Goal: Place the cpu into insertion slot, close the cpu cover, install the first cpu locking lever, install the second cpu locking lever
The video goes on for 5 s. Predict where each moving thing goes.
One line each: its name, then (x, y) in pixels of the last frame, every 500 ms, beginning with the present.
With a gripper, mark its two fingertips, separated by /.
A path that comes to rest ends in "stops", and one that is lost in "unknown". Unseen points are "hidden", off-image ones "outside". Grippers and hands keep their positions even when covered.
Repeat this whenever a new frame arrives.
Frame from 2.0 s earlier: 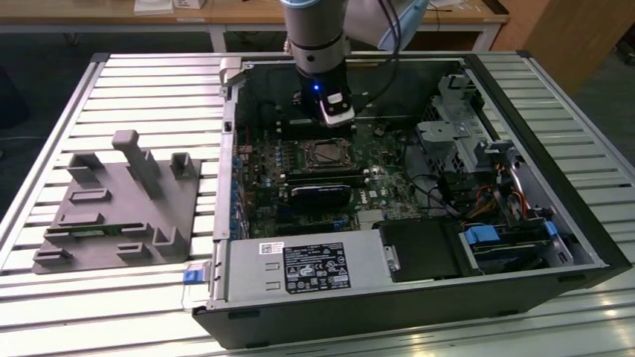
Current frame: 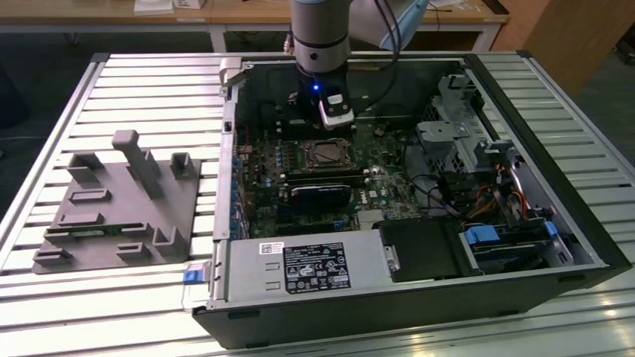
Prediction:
gripper: (325, 140)/(324, 140) (324, 145)/(324, 145) (324, 151)/(324, 151) (324, 153)/(324, 153) (324, 153)/(324, 153) (324, 154)/(324, 154) (325, 156)/(325, 156) (328, 156)/(328, 156) (329, 153)/(328, 153) (329, 149)/(329, 149) (329, 148)/(329, 148)

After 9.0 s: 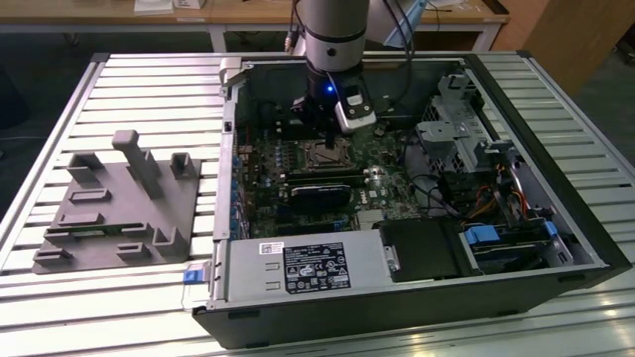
gripper: (331, 150)/(330, 150) (331, 152)/(331, 152) (331, 154)/(331, 154) (332, 157)/(332, 157) (333, 160)/(332, 160) (332, 162)/(332, 162) (331, 163)/(331, 163) (329, 166)/(328, 166) (322, 169)/(322, 169) (318, 170)/(318, 170) (316, 170)/(316, 170)

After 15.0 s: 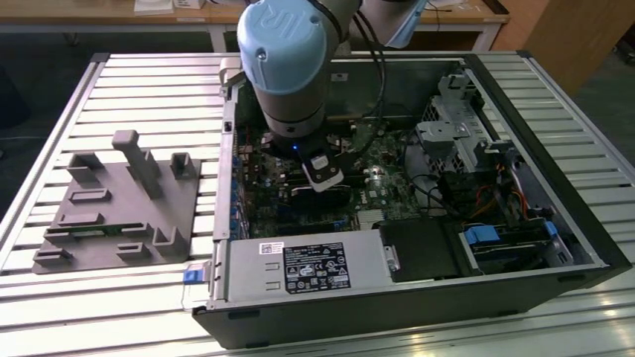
gripper: (306, 167)/(305, 167) (306, 162)/(306, 162) (308, 163)/(307, 163) (311, 167)/(310, 167) (316, 170)/(315, 170) (322, 170)/(322, 170) (325, 167)/(325, 167) (328, 164)/(328, 164) (331, 160)/(331, 160) (332, 155)/(331, 155) (332, 152)/(331, 152)

